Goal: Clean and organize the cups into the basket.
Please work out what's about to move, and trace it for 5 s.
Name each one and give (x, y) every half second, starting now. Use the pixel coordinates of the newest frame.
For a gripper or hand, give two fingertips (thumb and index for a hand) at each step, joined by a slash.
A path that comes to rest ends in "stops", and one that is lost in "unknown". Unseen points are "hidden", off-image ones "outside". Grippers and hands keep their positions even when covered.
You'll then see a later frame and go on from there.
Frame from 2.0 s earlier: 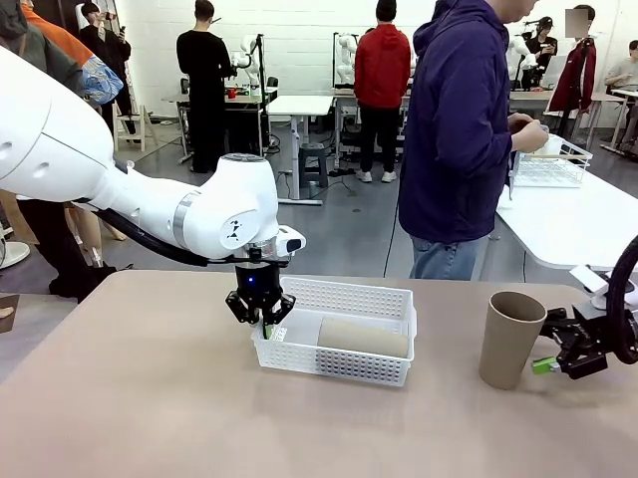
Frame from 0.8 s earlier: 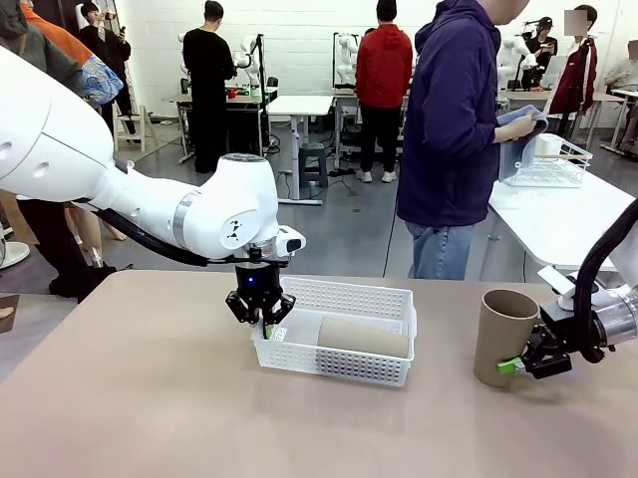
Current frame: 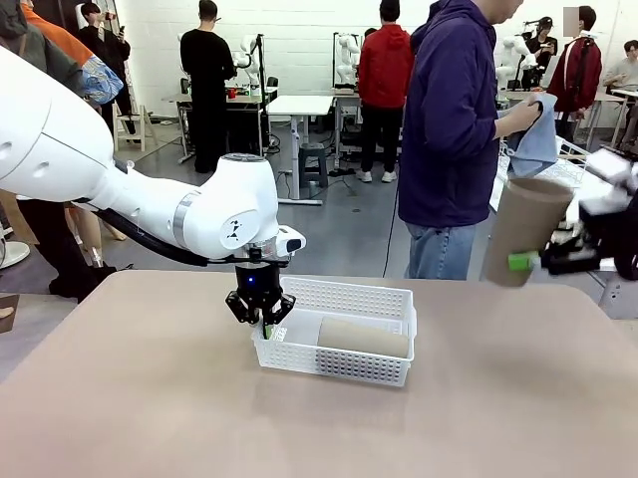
brown cup: (524, 232) (529, 205) (510, 213) (459, 252) (407, 284) (381, 282) (367, 283) (370, 294) (368, 302) (366, 308) (360, 317)
blue cloth: (531, 134) (547, 125) (545, 122) (541, 127) (538, 134) (536, 136) (538, 135) (535, 124) (535, 120) (533, 123) (530, 127)
hand on the right: (532, 99)/(540, 105) (529, 104)/(539, 112) (529, 106)/(538, 112) outside outside outside outside outside (514, 121)/(524, 125) (524, 118)/(536, 125) (524, 112)/(535, 119)
robot's right gripper: (499, 241)/(508, 263) (503, 213)/(509, 231) (503, 210)/(506, 233) (433, 218)/(431, 250) (421, 287)/(423, 310) (390, 284)/(392, 302) (376, 290)/(379, 307) (380, 302)/(384, 320) (375, 307)/(379, 326) (374, 315)/(379, 334) (375, 312)/(382, 334)

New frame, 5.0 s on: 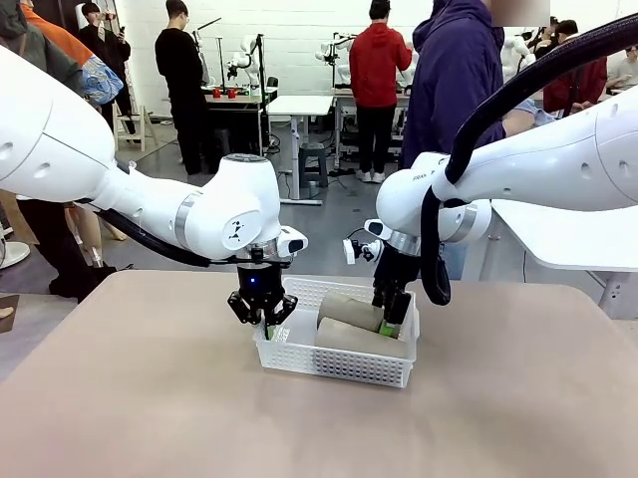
mint green cup: hidden hidden hidden hidden (525, 130) (536, 157) (545, 252) (519, 334) stops
blue cloth: (530, 127) (520, 129) (526, 144) (528, 146) (531, 148) (540, 151) (546, 151) (538, 159) (537, 153) (520, 145) (504, 141)
hand on the right: (524, 112)/(535, 119) (524, 114)/(534, 119) outside outside (545, 113)/(557, 122) (552, 134)/(569, 140) (539, 230)/(564, 235) (487, 304)/(517, 313) (517, 222)/(533, 232) (529, 139)/(539, 150) (506, 118)/(515, 132)
robot's right gripper: (375, 312)/(382, 334) (376, 298)/(382, 321) (429, 227)/(434, 255) (578, 219)/(601, 255) outside (636, 241)/outside outside outside outside (634, 250)/outside (586, 300)/(607, 329)

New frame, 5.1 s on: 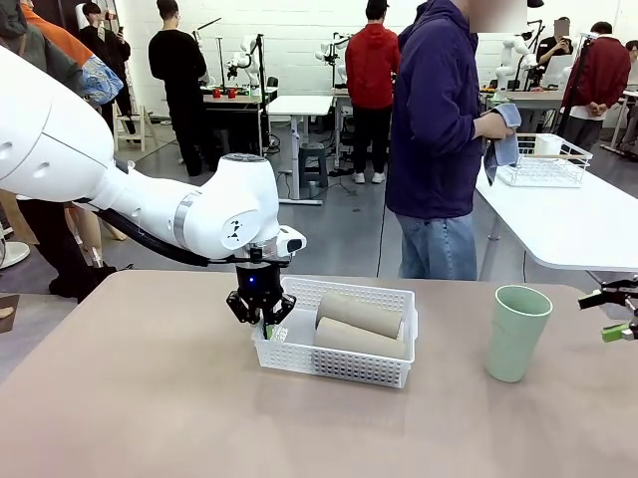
mint green cup: (517, 334) (517, 334) (517, 334) (517, 334) (517, 334) (515, 332) (509, 329) (502, 326) (497, 319) (493, 287) (488, 241)
blue cloth: (502, 141) (500, 140) (503, 141) (511, 149) (519, 157) (529, 167) (544, 180) (559, 194) (559, 211) (561, 213) (563, 213)
hand on the right: (503, 117)/(513, 131) (501, 116)/(511, 129) (505, 116)/(515, 130) (523, 111)/(532, 122) (540, 105)/(548, 114) (554, 113)/(561, 121) (563, 142)/(568, 152) (573, 172)/(576, 183) (577, 206)/(580, 216) (605, 219)/(618, 224) outside
hand on the left: outside outside (494, 109)/(500, 116) (509, 105)/(515, 111) (524, 102)/(530, 106) (533, 106)/(539, 110) (534, 121)/(539, 127) (534, 136)/(539, 144) (529, 154)/(534, 164) outside outside
robot's right gripper: (580, 305)/(601, 335) (567, 319)/(587, 348) (544, 327)/(562, 357) (547, 326)/(564, 356) (538, 334)/(556, 364) (513, 333)/(529, 361) (491, 332)/(507, 360) (479, 340)/(487, 355) (477, 336)/(489, 358) (474, 292)/(478, 313) (475, 259)/(475, 279)

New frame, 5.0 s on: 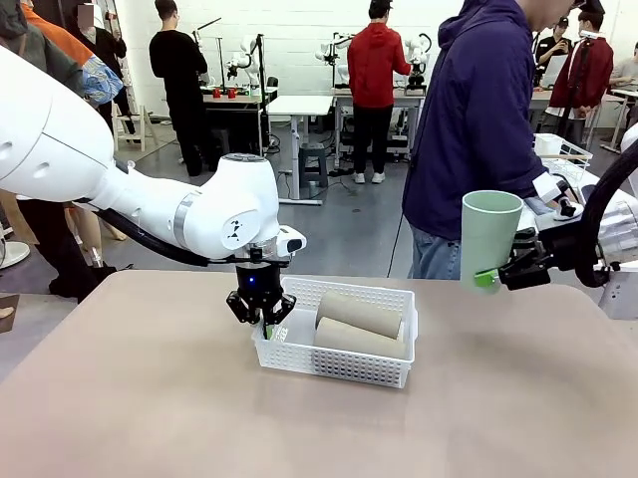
mint green cup: (488, 241) (488, 242) (434, 229) (393, 260) (374, 280) (373, 294) (369, 306) stops
blue cloth: (563, 213) (566, 214) (576, 221) stops
hand on the right: outside outside (596, 206)/(606, 212) (598, 218)/(610, 226) (532, 231)/(536, 240) (481, 241)/(476, 250) (477, 244)/(470, 253) (480, 247)/(474, 257) (483, 253)/(479, 262) (474, 265)/(483, 271) (476, 263)/(485, 270)
robot's right gripper: (475, 259)/(475, 279) (476, 260)/(476, 281) (437, 248)/(439, 274) (403, 283)/(405, 305) (389, 289)/(392, 307) (393, 308)/(396, 325) (392, 304)/(395, 325) (393, 295)/(396, 316) (460, 226)/(466, 252) (567, 249)/(578, 282) (567, 279)/(574, 303)

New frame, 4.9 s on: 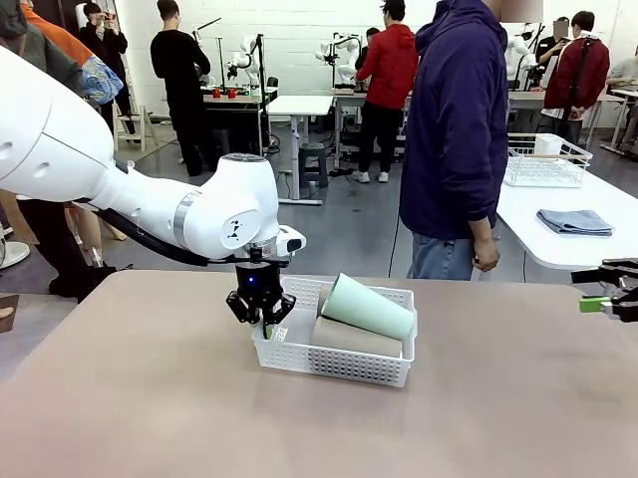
white perforated plastic basket: (336, 332) (336, 332) (336, 332) (336, 332) (336, 332) (336, 332) (336, 332) (336, 332) (336, 332) (336, 332) (313, 328)
beige cup: (356, 343) (356, 343) (356, 343) (356, 343) (356, 343) (356, 343) (356, 343) (356, 343) (356, 343) (356, 343) (333, 340)
brown cup: (359, 315) (359, 315) (359, 315) (359, 315) (359, 315) (359, 315) (359, 315) (359, 315) (359, 315) (359, 315) (338, 312)
mint green cup: (367, 309) (367, 309) (367, 309) (367, 309) (367, 309) (367, 309) (367, 309) (367, 309) (367, 309) (367, 309) (345, 306)
robot's right gripper: (572, 278)/(579, 303) (568, 278)/(575, 302) (569, 278)/(576, 302) (569, 278)/(576, 302) (569, 278)/(576, 302) (612, 279)/(624, 286) outside outside outside outside outside

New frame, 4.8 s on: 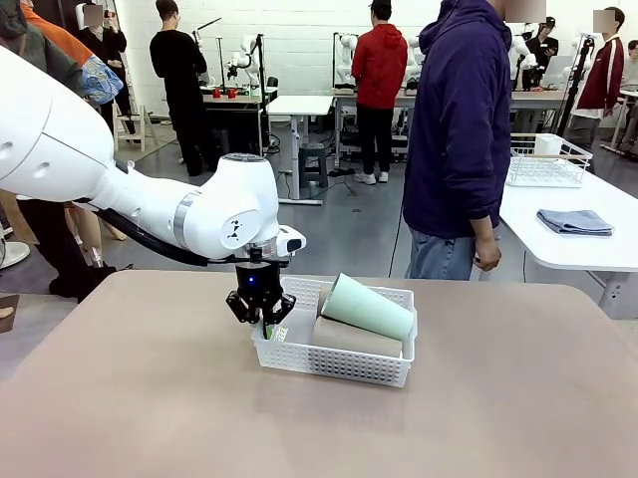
white perforated plastic basket: (336, 332) (279, 322) (216, 317) (146, 319) (123, 325) (113, 331) stops
beige cup: (356, 343) (298, 336) (236, 334) (167, 337) (147, 340) (136, 343) stops
brown cup: (359, 315) (307, 308) (250, 305) (185, 308) (165, 311) (154, 314) stops
mint green cup: (367, 309) (313, 303) (254, 300) (187, 301) (163, 303) (150, 305) stops
robot's left gripper: (267, 337)/(264, 337) (246, 329)/(243, 328) (127, 308)/(124, 307) (72, 318)/(69, 318) (43, 326)/(39, 326) (46, 348)/(25, 346) (50, 345)/(22, 344) (58, 340)/(11, 336) (58, 332)/(8, 329) (77, 274)/(22, 271) (107, 253)/(44, 251)

